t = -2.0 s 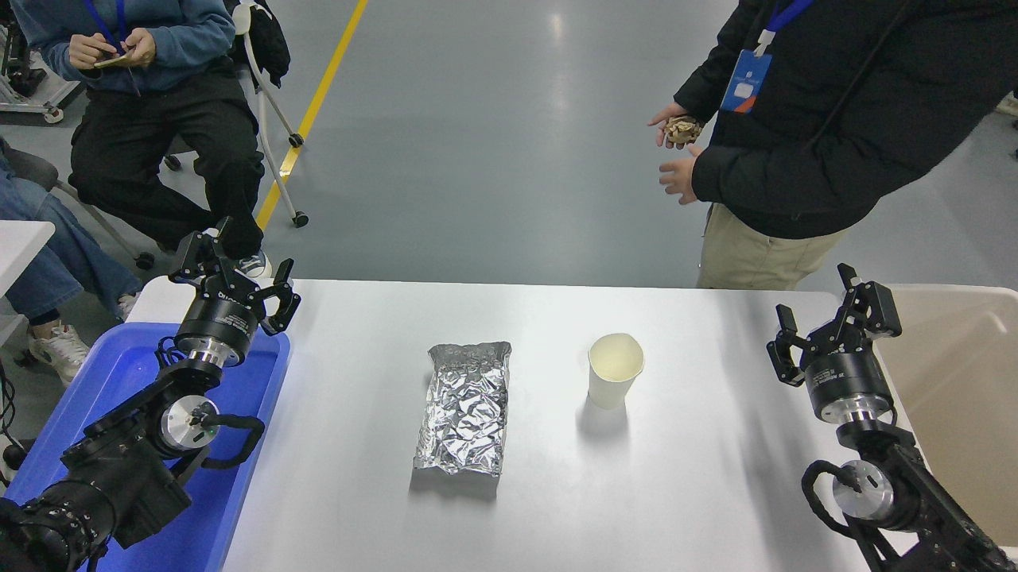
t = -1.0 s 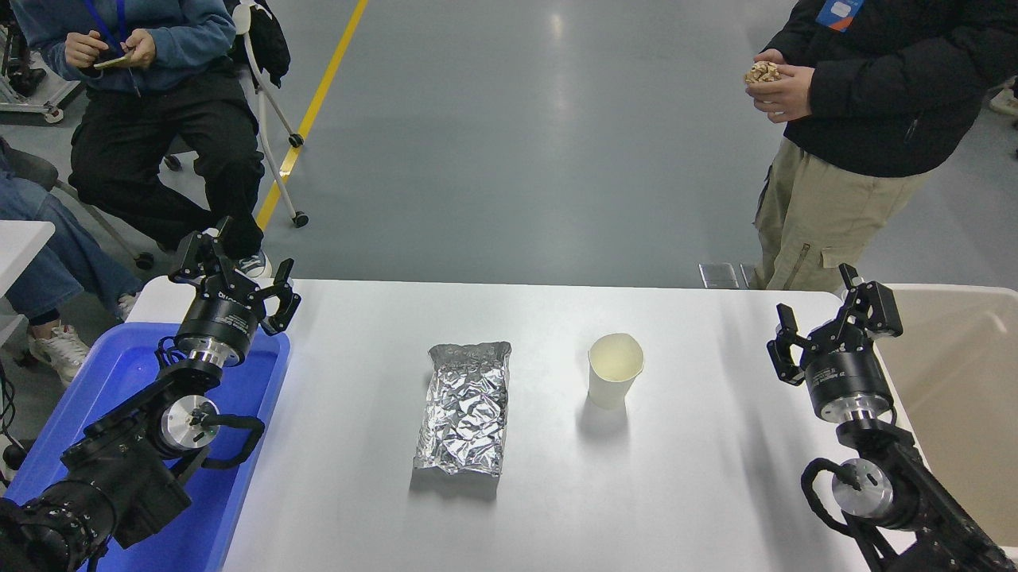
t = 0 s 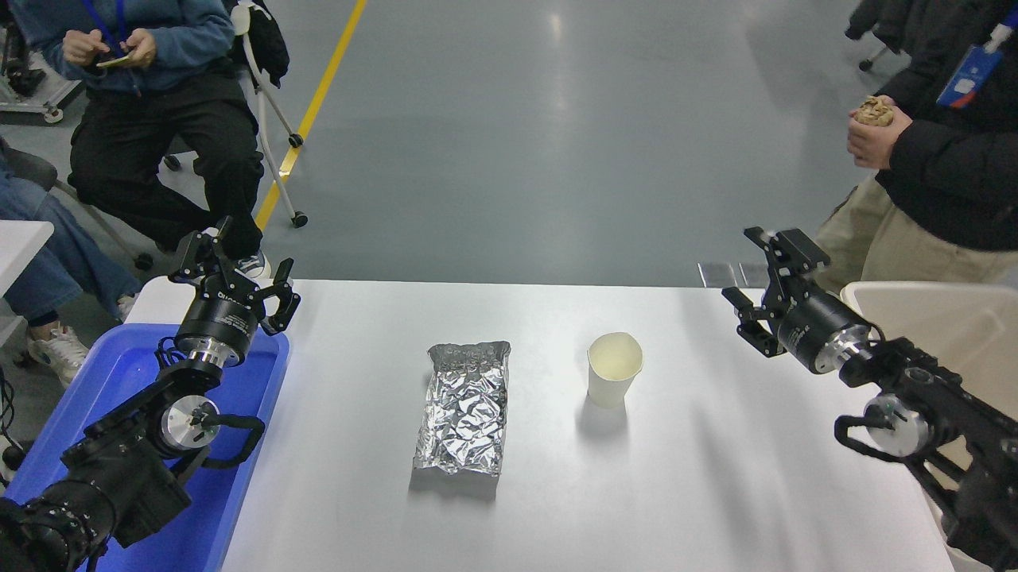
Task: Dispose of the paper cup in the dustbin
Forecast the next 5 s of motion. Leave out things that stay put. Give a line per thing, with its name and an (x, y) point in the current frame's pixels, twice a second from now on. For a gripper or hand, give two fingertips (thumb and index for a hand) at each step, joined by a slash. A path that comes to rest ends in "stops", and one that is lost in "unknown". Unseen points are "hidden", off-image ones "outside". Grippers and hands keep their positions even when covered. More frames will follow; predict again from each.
white paper cup: (614, 369) (614, 369) (614, 369) (614, 369) (614, 369) (611, 370) (600, 374) (596, 357) (596, 298) (611, 240) (647, 210)
seated person's left hand: (107, 46)/(100, 54) (113, 45)/(105, 52) (110, 43)/(104, 51) (115, 41)/(105, 49) (116, 41)/(106, 49) (117, 40)/(107, 48) (114, 43)/(106, 50) (117, 42)/(110, 50) (114, 27)/(119, 45) stops
standing person's left hand: (872, 98)/(851, 116) (922, 65)/(900, 86) (965, 23)/(945, 38) (942, 9)/(923, 30) (991, 139)/(980, 154) outside outside outside outside outside outside
standing person's right hand: (888, 108)/(849, 124) (940, 67)/(897, 86) (979, 27)/(946, 41) outside (872, 232)/(883, 251) (989, 180)/(1010, 199) outside outside outside outside outside
robot's right gripper: (756, 226)/(730, 281) (660, 246)/(680, 288) (603, 290)/(649, 298) (588, 319)/(636, 311) (592, 348)/(640, 336) (608, 353)/(624, 349) (607, 353)/(607, 353) (602, 341)/(602, 341) (602, 274)/(602, 274) (623, 215)/(623, 215) (677, 181)/(677, 181)

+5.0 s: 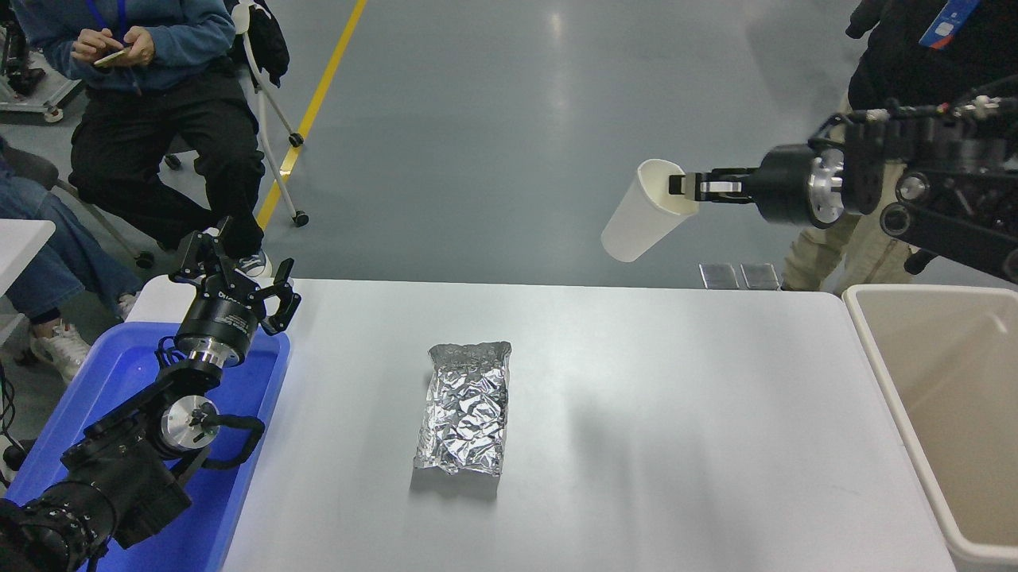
white paper cup: (647, 210) (827, 208) (957, 286) (1014, 350) (1013, 388) (1010, 416) hidden hidden hidden hidden hidden
robot's right gripper: (679, 181)/(679, 181) (865, 194)/(865, 194) outside outside outside outside outside outside outside (1009, 211)/(942, 261) (934, 199)/(861, 238)

